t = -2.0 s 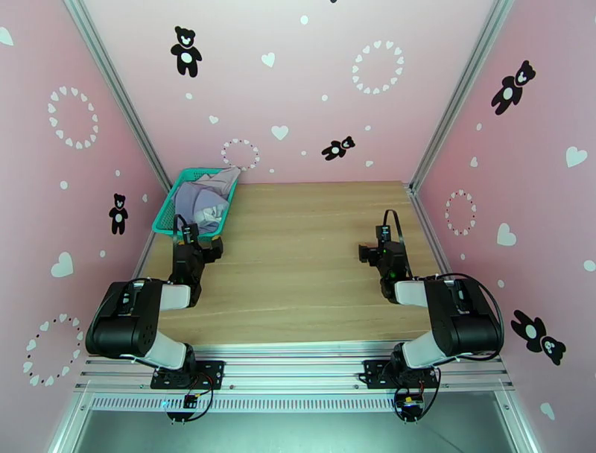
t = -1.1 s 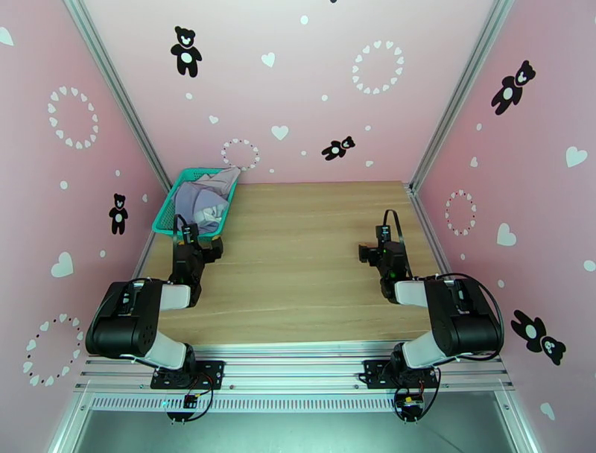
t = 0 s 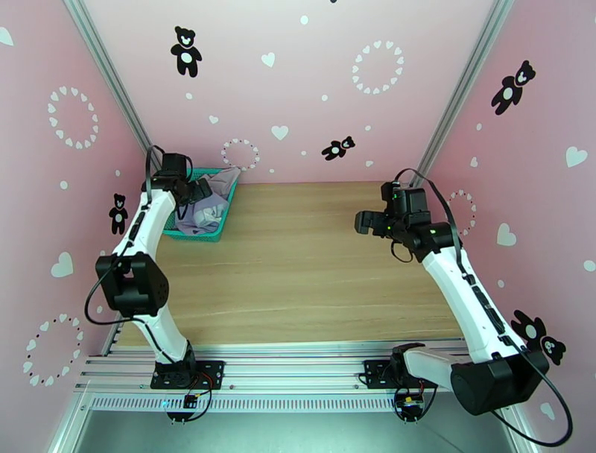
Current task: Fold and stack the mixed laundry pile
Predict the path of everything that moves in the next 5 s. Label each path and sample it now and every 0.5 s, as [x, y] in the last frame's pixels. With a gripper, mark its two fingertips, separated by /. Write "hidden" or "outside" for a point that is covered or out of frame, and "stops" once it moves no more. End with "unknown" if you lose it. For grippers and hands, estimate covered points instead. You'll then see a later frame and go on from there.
lavender skirt: [199, 209] [199, 209] [200, 198] [252, 216] [285, 258] [291, 269] [291, 269] [293, 271] [307, 277] [312, 280] [311, 281]
left gripper: [185, 200]/[207, 199] [192, 204]/[201, 203] [184, 176]/[188, 176] [236, 178]/[240, 180] [300, 237]/[304, 239] [256, 224]/[275, 230] [213, 235]/[231, 242] [213, 236]/[231, 243] [223, 241]/[241, 248] [248, 227]/[266, 232] [268, 226]/[282, 229]
right gripper: [373, 224]/[397, 221] [371, 223]/[394, 220] [370, 223]/[394, 220] [373, 224]/[396, 221] [374, 227]/[397, 224] [335, 229]/[355, 223] [272, 240]/[284, 233] [287, 243]/[290, 241] [314, 268]/[317, 266] [320, 268]/[322, 266] [318, 262]/[321, 261]

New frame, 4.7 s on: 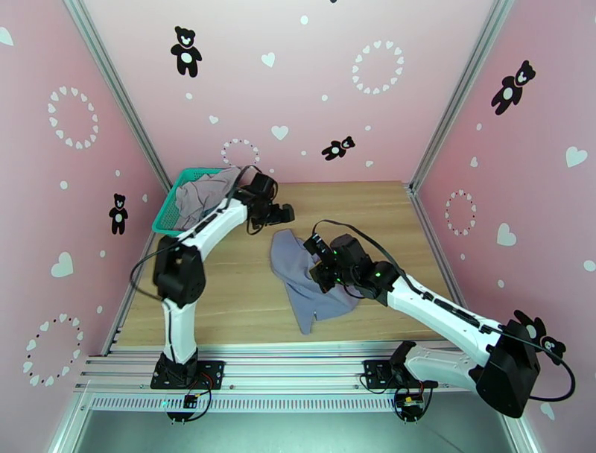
lavender skirt: [312, 281] [311, 282] [310, 284] [312, 249] [307, 227] [303, 248] [304, 255] stops
left gripper: [262, 217]/[279, 222] [272, 231]/[284, 234] [274, 236]/[280, 238] [270, 197]/[274, 198] [261, 197]/[265, 198] [260, 247]/[264, 249] [249, 250]/[260, 255] [248, 255]/[262, 261] [252, 259]/[265, 264] [261, 261]/[265, 263] [260, 259]/[262, 261]
right gripper: [318, 264]/[320, 262] [318, 261]/[321, 260] [319, 261]/[321, 259] [331, 210]/[334, 209] [334, 192]/[337, 191] [332, 258]/[335, 256] [325, 261]/[336, 255] [316, 260]/[330, 254] [316, 263]/[329, 257] [319, 264]/[324, 261] [306, 285]/[309, 284]

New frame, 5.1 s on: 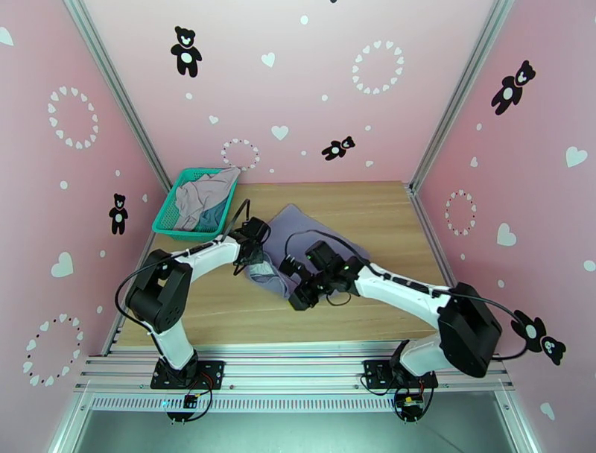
lavender skirt: [303, 254] [298, 262] [294, 269] [294, 269] [295, 269] [295, 267] [296, 256] [297, 250] stops
left gripper: [259, 258]/[262, 260] [247, 265]/[254, 270] [235, 272]/[247, 280] [233, 273]/[246, 280] [240, 273]/[243, 275] [239, 266]/[242, 268] [246, 243]/[248, 244] [249, 230]/[253, 232] [248, 242]/[256, 246] [247, 261]/[259, 268] [248, 275]/[262, 284]
right gripper: [303, 291]/[305, 289] [298, 297]/[305, 290] [293, 303]/[304, 291] [292, 319]/[304, 306] [293, 285]/[306, 274] [323, 271]/[338, 263] [338, 265]/[354, 260] [327, 233]/[343, 229] [323, 218]/[339, 213] [331, 228]/[348, 224] [336, 235]/[353, 232]

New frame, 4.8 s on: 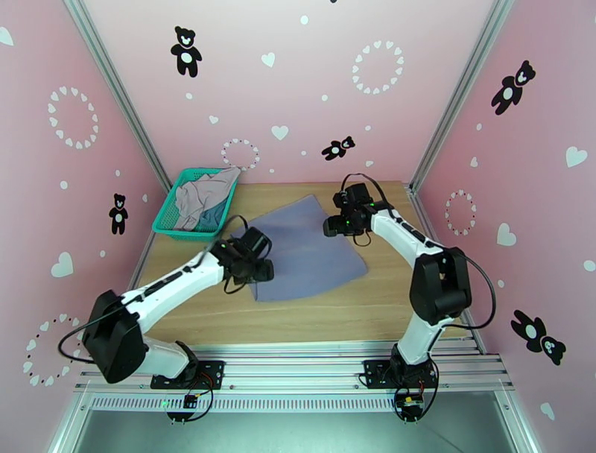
lavender skirt: [296, 251] [296, 251] [296, 251] [296, 251] [290, 251] [281, 251] [281, 251] [281, 251] [279, 254] [276, 256] [275, 258]
left gripper: [247, 272]/[262, 281] [250, 279]/[263, 288] [253, 285]/[265, 295] [255, 292]/[264, 299] [243, 281]/[246, 282] [227, 261]/[229, 262] [229, 255]/[231, 257] [229, 256]/[232, 257] [226, 265]/[229, 267] [223, 275]/[226, 277] [222, 279]/[224, 281]
right gripper: [336, 234]/[353, 230] [337, 237]/[354, 234] [338, 241]/[355, 237] [339, 246]/[357, 242] [332, 267]/[347, 261] [318, 292]/[329, 282] [312, 305]/[320, 295] [312, 299]/[315, 297] [314, 294]/[317, 292] [316, 289]/[319, 287] [317, 278]/[320, 277]

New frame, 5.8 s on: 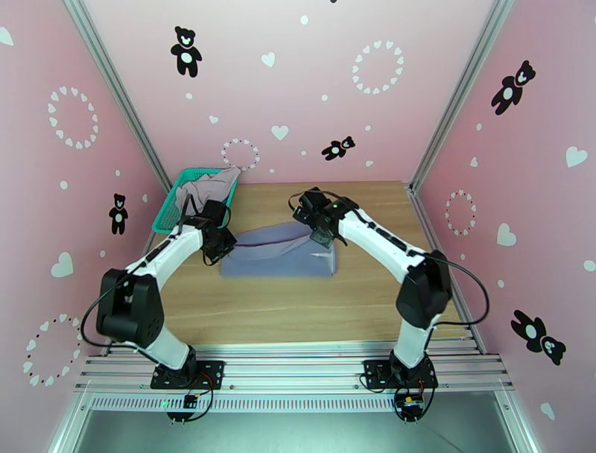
left gripper: [229, 245]/[232, 247] [230, 244]/[235, 244] [226, 246]/[239, 236] [221, 242]/[235, 233] [217, 262]/[231, 251] [216, 257]/[232, 249] [216, 251]/[233, 247] [212, 252]/[230, 249] [215, 256]/[232, 251] [224, 254]/[234, 252] [233, 251]/[237, 251]
right gripper: [315, 232]/[318, 230] [310, 222]/[314, 222] [307, 218]/[319, 226] [310, 217]/[325, 222] [309, 242]/[325, 240] [309, 244]/[325, 242] [310, 246]/[326, 245] [310, 251]/[325, 249] stops

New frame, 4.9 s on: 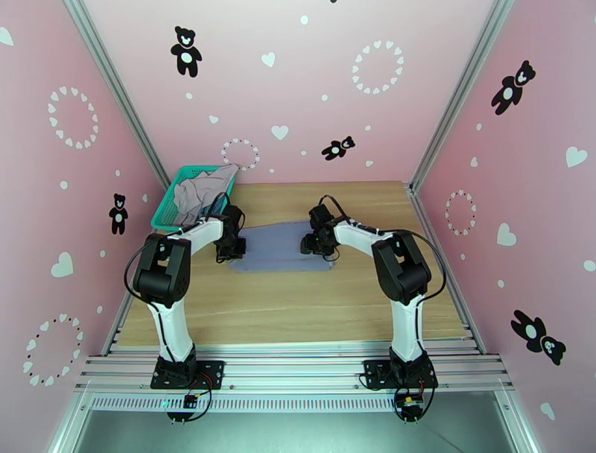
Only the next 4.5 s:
lavender skirt: [283, 248] [286, 248] [296, 247] [305, 247] stops
left gripper: [232, 252]/[236, 252] [242, 245]/[246, 245] [270, 238]/[273, 239] [296, 237]/[299, 238] [299, 238]/[303, 239] [303, 239]/[307, 240] [315, 245]/[319, 246] [312, 241]/[325, 245] [292, 219]/[308, 223] [276, 225]/[291, 227]
right gripper: [310, 252]/[325, 250] [312, 252]/[327, 250] [315, 253]/[330, 251] [316, 254]/[331, 252] [324, 252]/[337, 250] [335, 254]/[342, 252] [336, 258]/[340, 257] [339, 258]/[343, 257] [341, 257]/[346, 255] [328, 264]/[336, 271]

